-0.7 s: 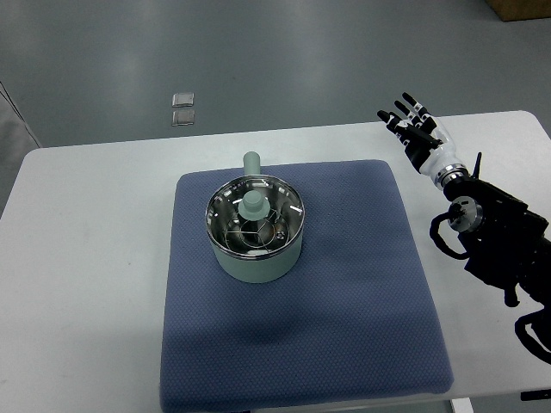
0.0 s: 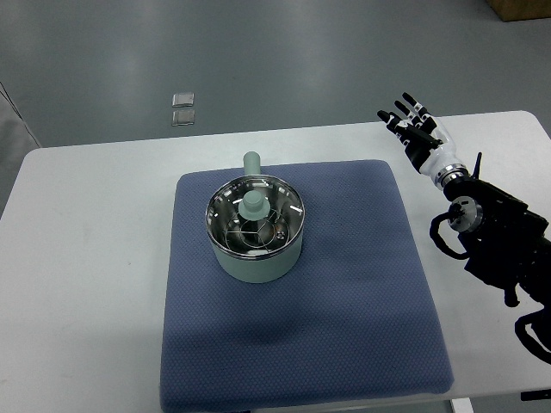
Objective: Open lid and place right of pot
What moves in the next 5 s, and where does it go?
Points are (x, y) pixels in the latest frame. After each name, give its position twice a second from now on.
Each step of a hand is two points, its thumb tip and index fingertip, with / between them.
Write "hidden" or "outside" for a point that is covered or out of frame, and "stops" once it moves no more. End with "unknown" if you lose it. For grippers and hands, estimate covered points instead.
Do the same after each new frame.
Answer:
white and black robot hand: (388, 127)/(379, 113) (361, 115)/(366, 91) (334, 104)/(353, 69) (320, 104)/(320, 48) (312, 136)/(257, 88) (291, 177)/(212, 155) (279, 201)/(206, 189) (276, 205)/(207, 193) (274, 206)/(211, 195) (272, 207)/(217, 198) (266, 205)/(227, 202)

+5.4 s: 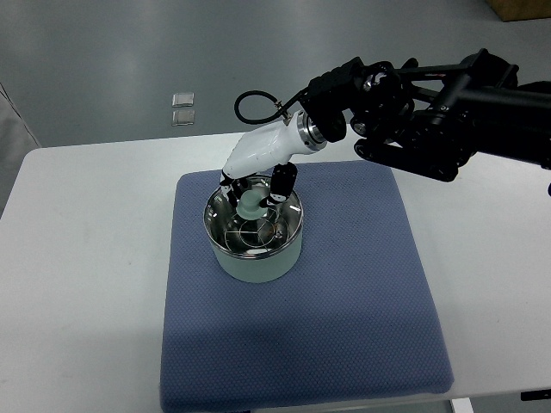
glass lid with green knob: (253, 214) (253, 214) (253, 208) (258, 195) (296, 166) (332, 162) (338, 185) (345, 207) (346, 212) stops
white and black robot hand: (262, 205)/(235, 205) (261, 205)/(238, 206) (261, 197)/(238, 199) (267, 184)/(244, 186) (306, 156)/(283, 155) (343, 152)/(318, 148) (351, 175)/(322, 167) (360, 199)/(326, 186) (360, 173)/(327, 137) (364, 129)/(343, 73) (385, 101)/(390, 68)

